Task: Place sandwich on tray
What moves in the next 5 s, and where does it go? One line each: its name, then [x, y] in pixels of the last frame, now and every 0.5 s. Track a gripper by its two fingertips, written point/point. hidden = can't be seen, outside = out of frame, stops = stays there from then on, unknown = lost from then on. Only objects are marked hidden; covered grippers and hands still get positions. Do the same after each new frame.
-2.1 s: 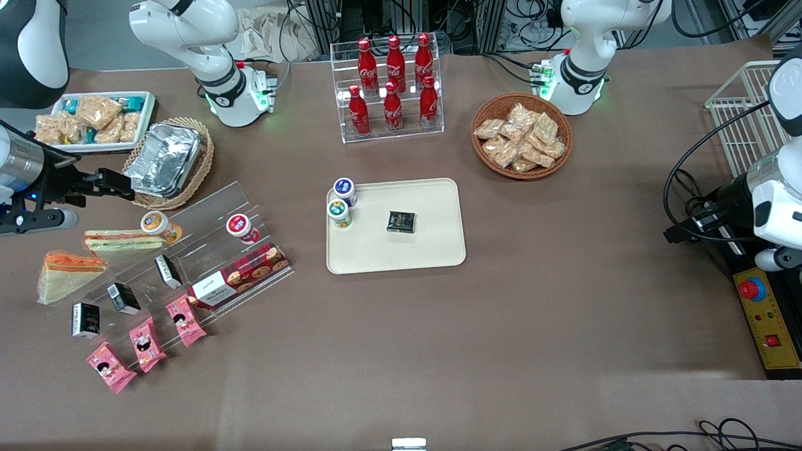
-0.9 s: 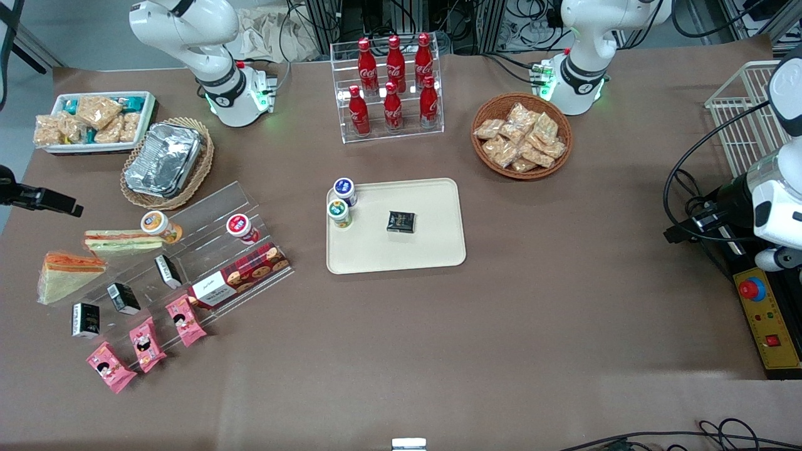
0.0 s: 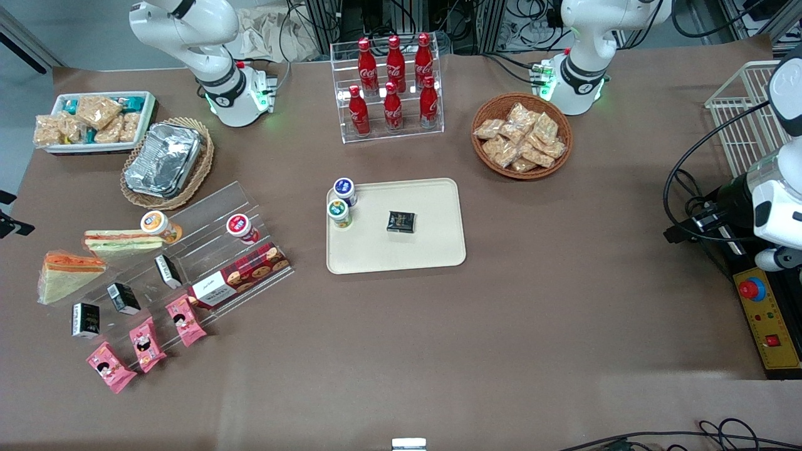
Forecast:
wrapped triangular sandwich: [68, 273] [68, 273] [68, 273] [68, 273] [68, 273] [68, 273] [68, 273] [69, 274] [43, 271] [46, 265] [112, 256]
gripper: [15, 201]/[31, 230] [24, 205]/[32, 239] [30, 223]/[38, 258] [30, 234]/[37, 268] [38, 248]/[45, 281] [48, 253]/[53, 286] [64, 255]/[68, 287] [75, 266]/[77, 282] [54, 266]/[56, 277] [32, 257]/[36, 265] [123, 248]/[131, 254]

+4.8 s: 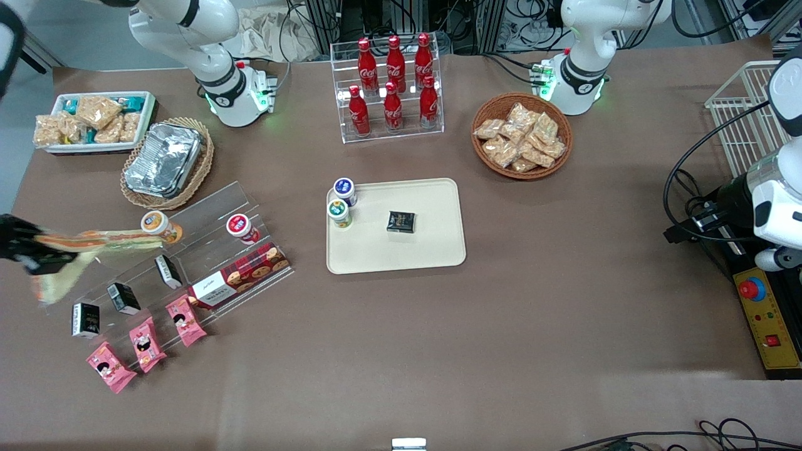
wrapped triangular sandwich: [64, 261] [177, 251] [248, 252] [311, 256] [375, 259] [381, 254] stops
gripper: [75, 250]/[80, 257] [186, 239]/[194, 245] [290, 229]/[296, 238] [351, 246]/[355, 255] [387, 250]/[390, 259] [391, 247]/[393, 254] [398, 246]/[398, 253] [397, 246]/[398, 253] [397, 243]/[399, 263] [396, 239]/[399, 269] [395, 223]/[400, 254]

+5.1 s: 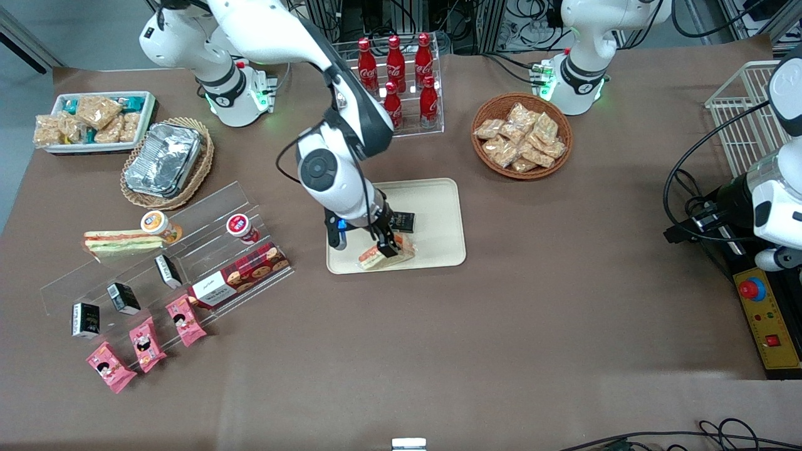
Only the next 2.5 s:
gripper: [391, 216]/[398, 248] [359, 192]/[378, 222] [277, 197]/[311, 213] [223, 203]/[261, 211] [151, 218]/[191, 218] [66, 223]/[111, 220]

